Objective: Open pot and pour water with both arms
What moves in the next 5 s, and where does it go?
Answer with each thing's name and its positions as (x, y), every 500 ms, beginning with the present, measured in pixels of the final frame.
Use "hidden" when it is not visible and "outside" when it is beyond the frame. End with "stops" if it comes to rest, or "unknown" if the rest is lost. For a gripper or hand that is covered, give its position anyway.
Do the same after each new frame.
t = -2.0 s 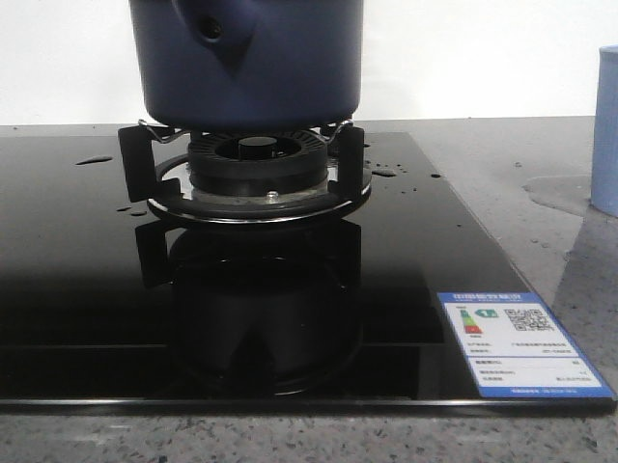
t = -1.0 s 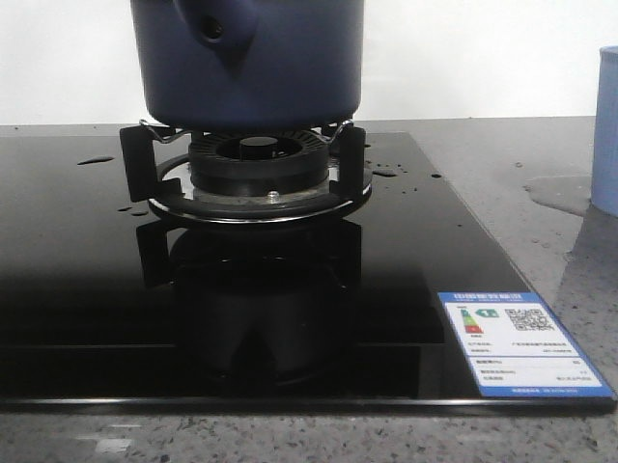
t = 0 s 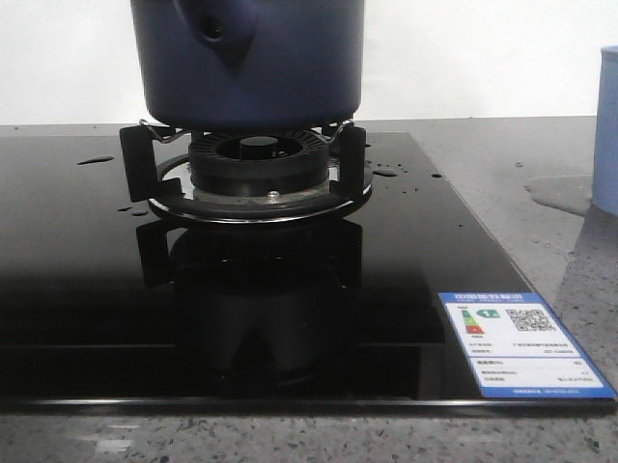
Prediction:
light blue cup: (606, 135) (608, 132) (610, 129) (567, 2) hidden hidden hidden hidden hidden hidden hidden

